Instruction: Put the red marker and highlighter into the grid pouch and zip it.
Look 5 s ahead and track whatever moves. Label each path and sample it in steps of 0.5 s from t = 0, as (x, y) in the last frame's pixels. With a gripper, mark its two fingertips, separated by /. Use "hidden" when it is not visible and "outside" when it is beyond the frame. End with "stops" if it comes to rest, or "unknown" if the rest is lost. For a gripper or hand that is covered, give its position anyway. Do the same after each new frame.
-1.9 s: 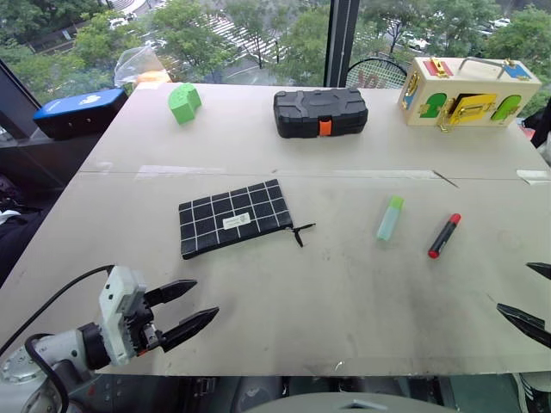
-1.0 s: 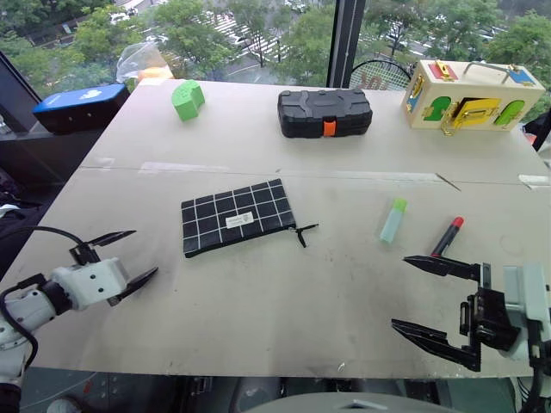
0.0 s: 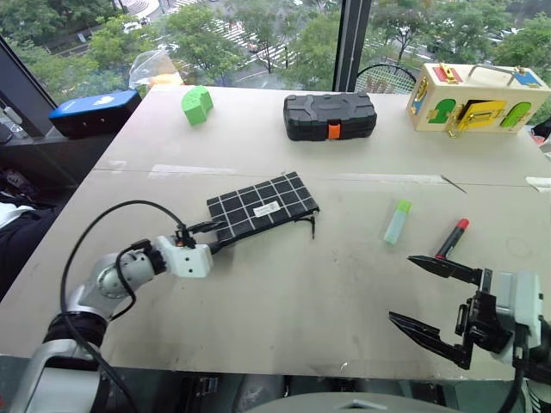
black grid pouch: (263, 208) (273, 204) (282, 200) (288, 193) (283, 195) (293, 210) (295, 213) stops
left gripper: (224, 223)/(229, 241) (241, 218)/(246, 237) (256, 206)/(260, 232) (269, 208)/(273, 223) (265, 217)/(267, 222) (262, 231)/(265, 236) (262, 235)/(265, 241) (262, 234)/(264, 239) (260, 228)/(263, 233) stops
right gripper: (408, 257)/(389, 313) (404, 252)/(383, 306) (401, 249)/(378, 301) (400, 248)/(375, 296) (389, 234)/(361, 266) (361, 218)/(341, 230) (349, 212)/(342, 216) (346, 215)/(341, 218) (344, 220)/(340, 223) (343, 225)/(338, 229) (343, 225)/(339, 230)

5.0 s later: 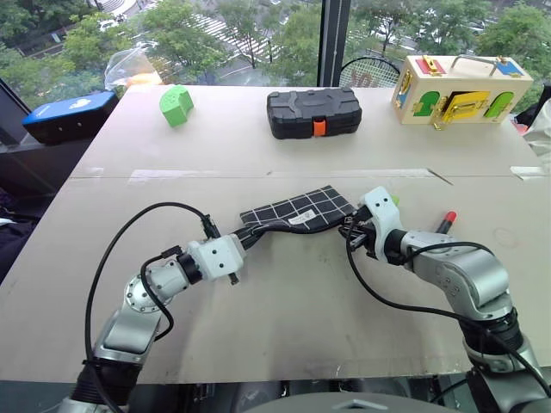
black grid pouch: (298, 213) (292, 216) (294, 213) (296, 216) (294, 218) (296, 210) (297, 208) (301, 207) (315, 210) (324, 212) (324, 212)
left gripper: (260, 225)/(263, 231) (262, 224)/(265, 229) (259, 224)/(263, 229) (260, 232)/(264, 237) (262, 235)/(265, 240) (264, 224)/(268, 228) (265, 219)/(268, 223) (263, 214)/(266, 219) (272, 217)/(275, 221) (279, 223)/(282, 227) (279, 224)/(282, 228)
right gripper: (343, 225)/(339, 230) (332, 227)/(328, 231) (342, 231)/(337, 236) (344, 230)/(341, 235) (339, 231)/(336, 236) (338, 223)/(335, 227) (334, 221)/(331, 225) (328, 221)/(325, 225) (302, 222)/(300, 227) (295, 222)/(293, 227) (322, 212)/(321, 217)

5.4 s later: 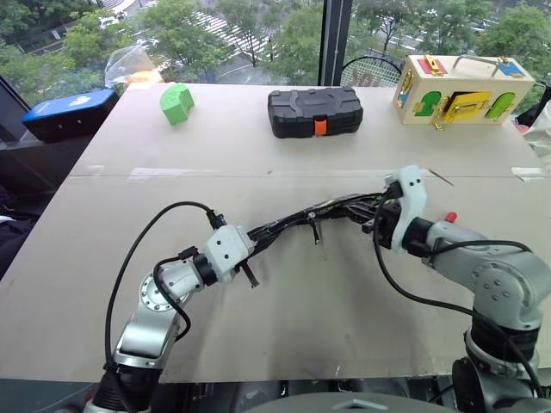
black grid pouch: (324, 212) (318, 216) (317, 218) (314, 212) (310, 206) (312, 202) (325, 213) (325, 212) (323, 206) (320, 205) (318, 208)
green highlighter: hidden hidden (390, 219) (388, 219) (386, 220) (382, 217) (356, 213) (337, 211) (331, 204) stops
red-capped marker: (444, 236) (444, 236) (444, 236) (444, 236) (444, 236) hidden (444, 236) (444, 236) (442, 236) (438, 230) (393, 219)
left gripper: (279, 225)/(282, 229) (282, 228)/(285, 232) (283, 231)/(287, 235) (281, 226)/(285, 230) (279, 220)/(282, 225) (280, 216)/(283, 222) (296, 229)/(299, 235) (290, 227)/(293, 232) (288, 221)/(291, 226) (286, 222)/(290, 227) (294, 228)/(298, 233)
right gripper: (344, 205)/(343, 209) (320, 215)/(310, 233) (317, 209)/(297, 245) (339, 215)/(327, 235) (364, 219)/(353, 232) (387, 220)/(376, 228) (366, 213)/(360, 224) (385, 202)/(370, 224) (431, 224)/(413, 232) (439, 227)/(428, 233) (394, 216)/(391, 223)

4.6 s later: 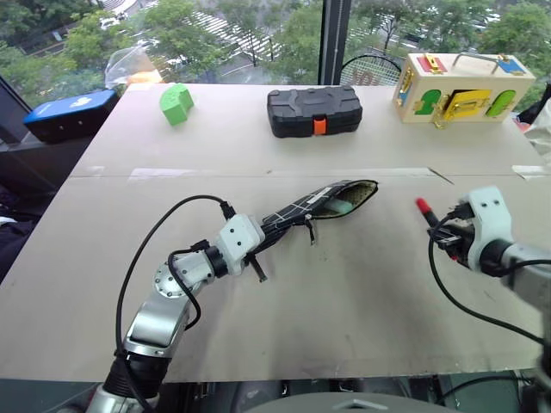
black grid pouch: (319, 206) (318, 209) (316, 213) (322, 215) (322, 213) (328, 210) (332, 209) stops
green highlighter: (328, 204) (328, 206) (325, 208) (334, 214) (330, 212) hidden hidden hidden hidden hidden hidden
red-capped marker: (437, 229) (382, 216) (378, 212) (359, 207) (341, 205) hidden hidden (351, 212) hidden hidden hidden
left gripper: (286, 223)/(289, 228) (296, 229)/(300, 234) (298, 235)/(301, 240) (298, 238)/(301, 243) (292, 235)/(296, 240) (294, 224)/(297, 229) (298, 219)/(301, 225) (300, 217)/(303, 222) (300, 221)/(303, 226) (300, 224)/(303, 229) (296, 223)/(298, 228)
right gripper: (439, 226)/(430, 232) (383, 213)/(381, 220) (381, 209)/(379, 217) (363, 201)/(361, 209) (367, 180)/(362, 207) (339, 207)/(340, 240) (326, 220)/(309, 243) (333, 223)/(320, 248) (318, 222)/(311, 235) (310, 220)/(308, 225) (329, 215)/(327, 220)

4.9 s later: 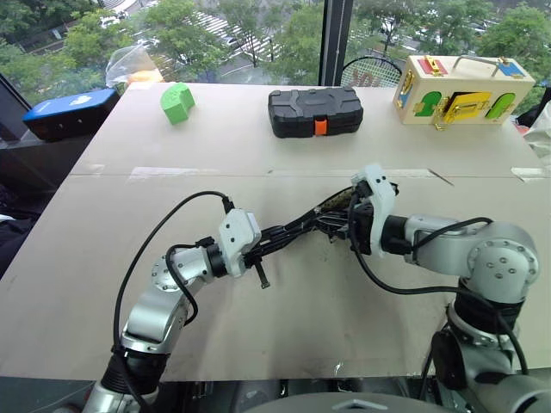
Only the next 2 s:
black grid pouch: (336, 208) (329, 207) (323, 213) (318, 218) (313, 222)
left gripper: (300, 225)/(302, 231) (281, 214)/(283, 219) (255, 233)/(265, 247) (230, 252)/(246, 274) (210, 268)/(231, 296)
right gripper: (315, 219)/(313, 224) (385, 202)/(383, 206) (422, 222)/(410, 238) (459, 241)/(436, 270) (488, 256)/(457, 295)

